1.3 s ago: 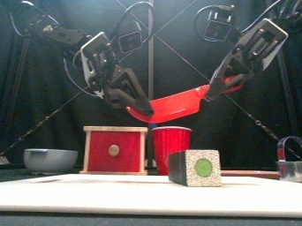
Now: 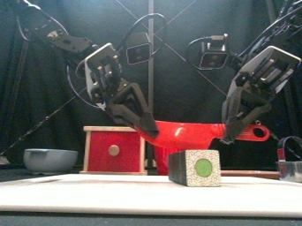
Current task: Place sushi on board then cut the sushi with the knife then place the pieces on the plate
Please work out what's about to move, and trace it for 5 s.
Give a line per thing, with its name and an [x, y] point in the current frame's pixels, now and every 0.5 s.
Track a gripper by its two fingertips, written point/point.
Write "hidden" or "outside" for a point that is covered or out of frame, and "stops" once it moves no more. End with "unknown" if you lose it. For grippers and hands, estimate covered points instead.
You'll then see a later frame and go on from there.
red plastic knife: [198, 134] [197, 138] [197, 139] [197, 142] [197, 157] [196, 163] [193, 163] [196, 142] [199, 132] [199, 139] [200, 154]
left gripper: [155, 136]/[152, 134] [156, 142]/[153, 139] [156, 142]/[152, 139] [155, 144]/[152, 142] [154, 162]/[151, 159] [155, 169]/[151, 167] [154, 169]/[151, 167] [154, 148]/[151, 145] [155, 140]/[151, 137] [154, 145]/[151, 142] [155, 162]/[152, 158]
right gripper: [227, 142]/[224, 140] [226, 146]/[223, 143] [226, 147]/[222, 145] [227, 151]/[223, 148] [228, 164]/[225, 161] [226, 169]/[222, 167] [223, 168]/[219, 166] [228, 148]/[224, 146] [233, 138]/[229, 136] [234, 146]/[229, 143] [236, 160]/[232, 157]

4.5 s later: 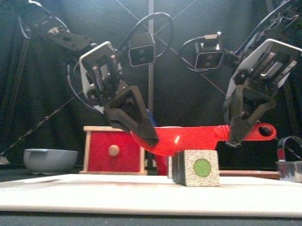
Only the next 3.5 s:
red plastic knife: [199, 139] [200, 154] [200, 161] [198, 158] [201, 131] [202, 133] [204, 144] [208, 158]
left gripper: [154, 145]/[151, 142] [155, 162]/[152, 158] [155, 169]/[152, 166] [154, 165]/[151, 162] [155, 137]/[152, 134] [156, 141]/[152, 138] [156, 153]/[152, 150] [155, 169]/[152, 166]
right gripper: [234, 146]/[229, 143] [236, 160]/[232, 157] [236, 167]/[231, 164] [231, 163]/[227, 160] [238, 138]/[234, 136] [242, 138]/[237, 136] [245, 150]/[240, 147] [251, 164]/[246, 161]

